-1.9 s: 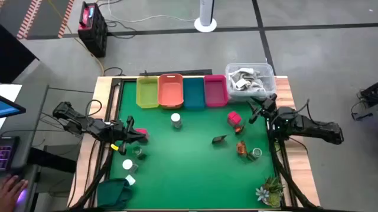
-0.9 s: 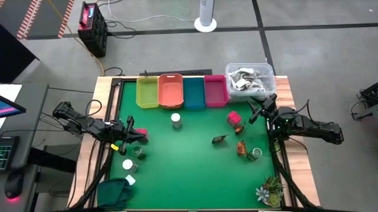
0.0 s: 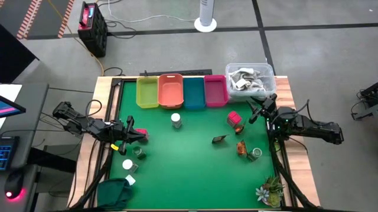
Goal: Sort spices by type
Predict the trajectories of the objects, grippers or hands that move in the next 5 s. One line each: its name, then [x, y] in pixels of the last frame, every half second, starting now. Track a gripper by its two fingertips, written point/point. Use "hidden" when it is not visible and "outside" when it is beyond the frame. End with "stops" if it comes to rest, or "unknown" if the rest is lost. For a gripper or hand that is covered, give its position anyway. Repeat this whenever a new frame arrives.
robot's left gripper: [145, 138]/[145, 138] [145, 138]/[145, 138] [144, 136]/[144, 136] [145, 137]/[145, 137] [145, 132]/[145, 132] [138, 112]/[138, 112] [134, 102]/[137, 107] stops
robot's right gripper: [247, 99]/[251, 96] [247, 99]/[251, 96] [247, 99]/[251, 96] [247, 99]/[251, 95] [248, 97]/[252, 95] [242, 103]/[244, 99] [227, 111]/[232, 102] [228, 120]/[236, 109] [231, 118]/[240, 108] [229, 121]/[237, 112] [229, 123]/[237, 115]

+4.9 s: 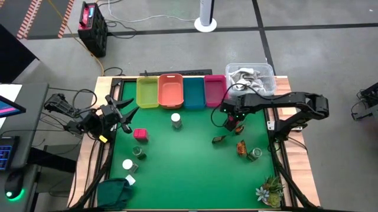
pink-lidded spice container: [233, 120] [230, 119] [220, 111] [204, 101] [195, 97] stops
robot's left gripper: [134, 100]/[139, 107] [134, 100]/[139, 107] [134, 100]/[139, 107] [135, 101]/[139, 108] [136, 102]/[140, 109] [136, 102]/[140, 109] [136, 102]/[140, 109] [138, 111]/[141, 119] [146, 133]/[146, 141] [137, 126]/[139, 135] [135, 128]/[136, 138]
robot's right gripper: [229, 124]/[237, 115] [230, 124]/[234, 118] [218, 112]/[222, 105] [201, 99]/[203, 90] [194, 97]/[194, 88] [194, 100]/[195, 91] [192, 97]/[193, 87] [187, 112]/[187, 101] [185, 128]/[185, 116] [183, 133]/[183, 120] [182, 135]/[182, 122]

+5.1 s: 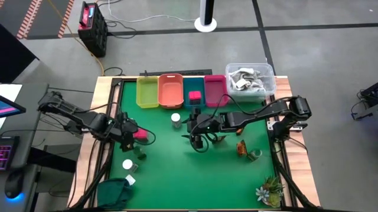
pink-lidded spice container: [141, 135] [141, 135] [143, 136] [148, 135] [161, 136] [171, 137] [174, 136] [174, 136] [174, 136] [174, 136] [179, 134]
robot's left gripper: [135, 127]/[137, 138] [136, 128]/[138, 138] [139, 132]/[140, 140] [144, 131]/[145, 138] [157, 130]/[157, 137] [171, 131]/[171, 140] [171, 119]/[173, 131] [165, 107]/[170, 119] [161, 106]/[166, 119] [148, 101]/[154, 113] [147, 101]/[153, 113]
robot's right gripper: [182, 136]/[182, 123] [181, 136]/[181, 123] [182, 136]/[181, 124] [189, 134]/[188, 122] [197, 135]/[197, 124] [206, 135]/[206, 123] [200, 134]/[200, 121] [179, 142]/[178, 130] [171, 141]/[171, 127] [172, 142]/[172, 129] [175, 139]/[174, 130]

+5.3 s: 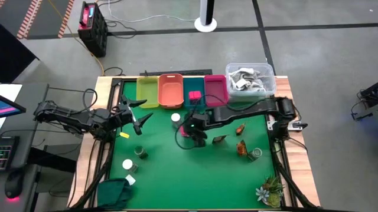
pink-lidded spice container: [187, 131] [190, 105] [191, 90] [192, 83] [193, 86] [195, 85] [196, 87] [197, 89] hidden [197, 90] [197, 90]
robot's right gripper: [189, 135]/[188, 126] [190, 107]/[191, 98] [191, 86]/[192, 78] [192, 86]/[193, 78] [194, 92]/[194, 84] [194, 87]/[195, 79] [194, 91]/[195, 83] [194, 92]/[196, 82] [189, 93]/[190, 81] [174, 123]/[173, 111] [170, 125]/[170, 113]

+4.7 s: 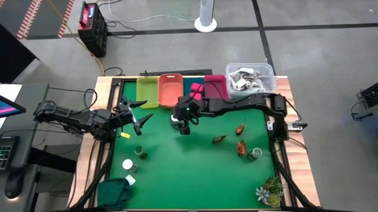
white-capped spice jar: [176, 121] [177, 121] [180, 121] [197, 106] hidden hidden hidden [212, 90] stops
robot's left gripper: [148, 102]/[153, 114] [148, 102]/[153, 114] [148, 102]/[153, 114] [148, 102]/[153, 114] [148, 102]/[153, 114] [148, 102]/[153, 114] [148, 102]/[153, 114] [148, 103]/[153, 115] [153, 118]/[156, 132] [143, 152]/[145, 165] [123, 156]/[129, 168]
robot's right gripper: [171, 125]/[171, 113] [172, 124]/[172, 113] [174, 123]/[174, 115] [197, 113]/[198, 105] [208, 83]/[214, 77] [207, 82]/[213, 77] [207, 86]/[214, 80] [206, 85]/[214, 77] [200, 108]/[205, 97] [194, 122]/[199, 110] [196, 114]/[201, 102]

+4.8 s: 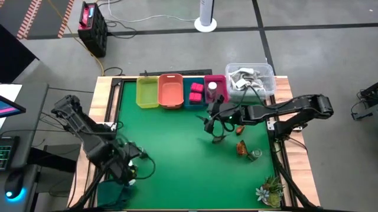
white-capped spice jar: [130, 166] [130, 166] [130, 166] [130, 166] [143, 166] [159, 149] [168, 135] stops
robot's left gripper: [128, 155]/[133, 168] [120, 157]/[127, 167] [123, 160]/[130, 170] [126, 161]/[130, 168] [138, 170]/[140, 177] [160, 144]/[162, 151] [167, 127]/[168, 136] [171, 120]/[172, 131] [169, 111]/[172, 122] [166, 104]/[170, 115] [159, 105]/[163, 117]
robot's right gripper: [196, 115]/[201, 103] [196, 119]/[201, 107] [196, 123]/[200, 110] [196, 122]/[200, 110] [196, 122]/[200, 110] [199, 118]/[203, 106] [202, 116]/[206, 104] [202, 116]/[206, 104] [198, 122]/[201, 110] [180, 136]/[181, 122] [167, 134]/[167, 122]

